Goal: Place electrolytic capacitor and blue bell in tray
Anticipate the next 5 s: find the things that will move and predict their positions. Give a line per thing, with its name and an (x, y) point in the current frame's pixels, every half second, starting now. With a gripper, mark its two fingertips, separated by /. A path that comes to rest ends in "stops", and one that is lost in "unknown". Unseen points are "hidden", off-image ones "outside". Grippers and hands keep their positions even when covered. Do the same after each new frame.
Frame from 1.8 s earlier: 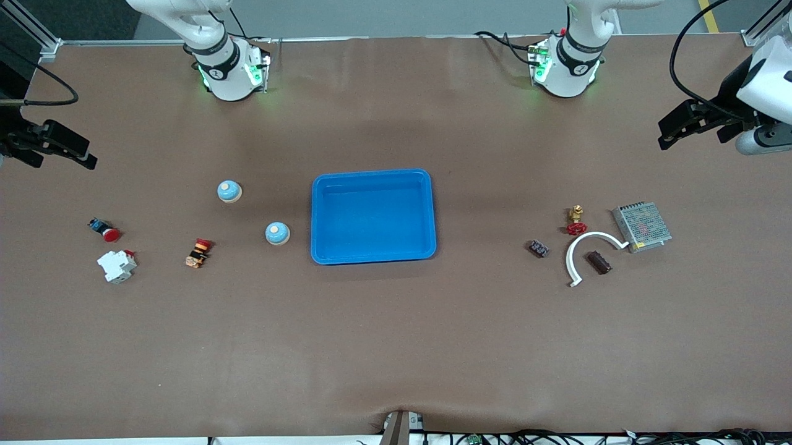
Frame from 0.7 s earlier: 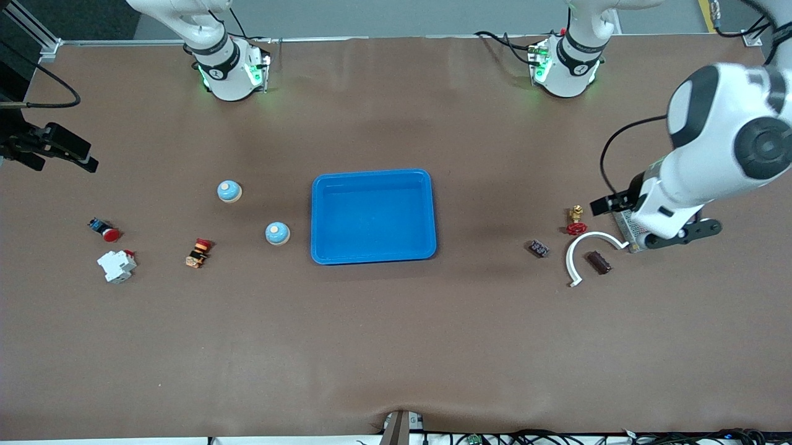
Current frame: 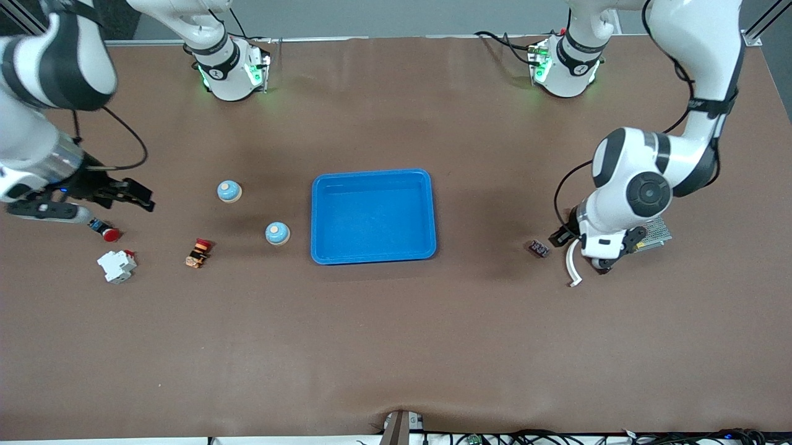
blue bell: (229, 192) (229, 192) (229, 192) (229, 192) (229, 192) (229, 192) (229, 192) (227, 192) (226, 190) (263, 193) (305, 215)
black electrolytic capacitor: (538, 248) (538, 248) (538, 248) hidden hidden hidden hidden (401, 203) stops
robot's left gripper: (555, 238)/(574, 222) (534, 252)/(547, 234) (536, 259)/(549, 242) (535, 260)/(541, 251) (482, 245)/(488, 235) (420, 218)/(425, 208) (403, 209)/(408, 200) (400, 224)/(413, 198) (459, 253)/(475, 222) (552, 279)/(570, 248) (605, 289)/(623, 259)
robot's right gripper: (112, 206)/(151, 208) (153, 198)/(187, 200) (181, 202)/(213, 203) (199, 207)/(229, 208) (208, 199)/(236, 201) (215, 196)/(243, 199) (215, 193)/(243, 196) (219, 194)/(240, 196) (212, 188)/(233, 191) (258, 189)/(278, 198) (299, 209)/(317, 221)

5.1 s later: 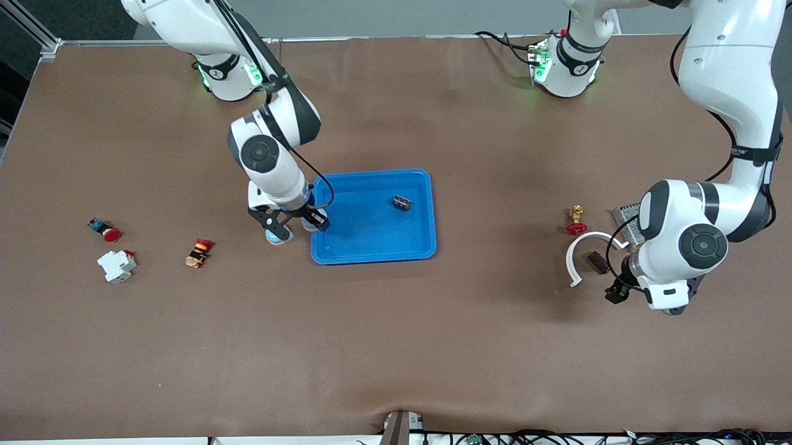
blue bell: (313, 220) (329, 234) (338, 231) stops
dark brown electrolytic capacitor: (599, 262) (599, 262) (599, 262) (599, 262) hidden hidden hidden hidden (410, 239) stops
robot's left gripper: (610, 292)/(628, 262) (597, 285)/(614, 258) (599, 276)/(611, 256) (600, 272)/(606, 263) (583, 269)/(589, 259) (524, 258)/(528, 248) (458, 250)/(462, 239) (420, 247)/(423, 237) (413, 245)/(415, 235) (411, 252)/(417, 235) (412, 260)/(425, 231)
robot's right gripper: (305, 214)/(322, 227) (324, 227)/(340, 241) (331, 227)/(348, 241) (328, 224)/(351, 243) (288, 214)/(319, 228) (260, 227)/(295, 234) (260, 231)/(292, 235) (261, 231)/(293, 236) (259, 231)/(290, 234) stops

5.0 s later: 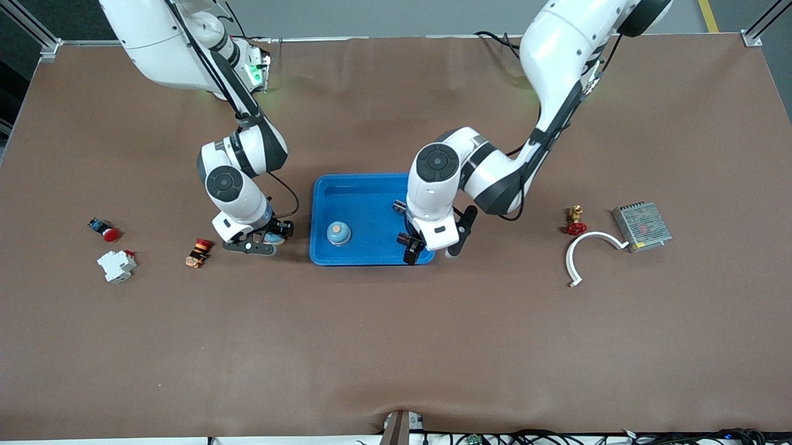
blue bell: (275, 234) (270, 219) (311, 203) (328, 201) (337, 199) (341, 198) stops
robot's left gripper: (413, 259)/(428, 230) (473, 248)/(502, 223) (557, 252)/(598, 234) (625, 230)/(674, 213) (662, 188)/(718, 179) (688, 177)/(745, 169) (695, 169)/(753, 161) (683, 173)/(739, 166) (680, 174)/(735, 167) stops
robot's right gripper: (264, 234)/(285, 236) (261, 215)/(283, 219) (303, 196)/(323, 205) (324, 193)/(342, 202) (329, 195)/(347, 204) (334, 193)/(352, 202) (329, 192)/(355, 205) (322, 195)/(348, 210) (320, 195)/(346, 211) (294, 195)/(322, 209) (218, 198)/(252, 210)

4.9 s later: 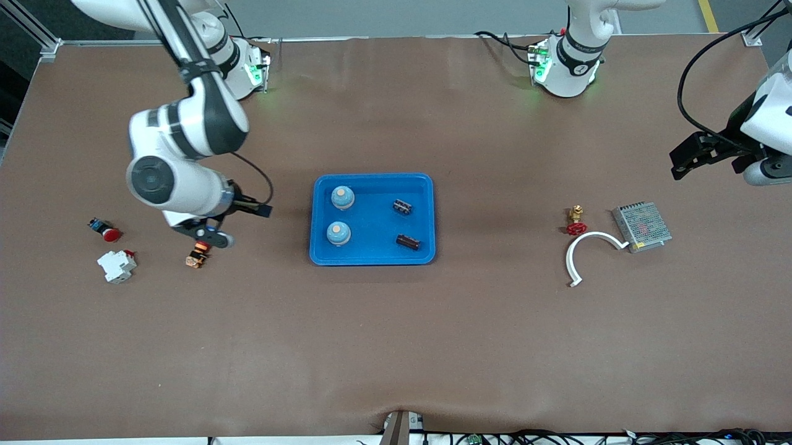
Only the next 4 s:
robot's left gripper: (677, 176)/(732, 169) (673, 181)/(728, 175) (669, 181)/(725, 176) (668, 181)/(724, 176) (666, 183)/(721, 178) stops
robot's right gripper: (234, 197)/(268, 209) (167, 200)/(203, 209) (124, 182)/(163, 191) (77, 156)/(125, 163) (43, 145)/(94, 148) (15, 140)/(69, 145) outside/(34, 140) outside/(31, 149) outside/(41, 167)

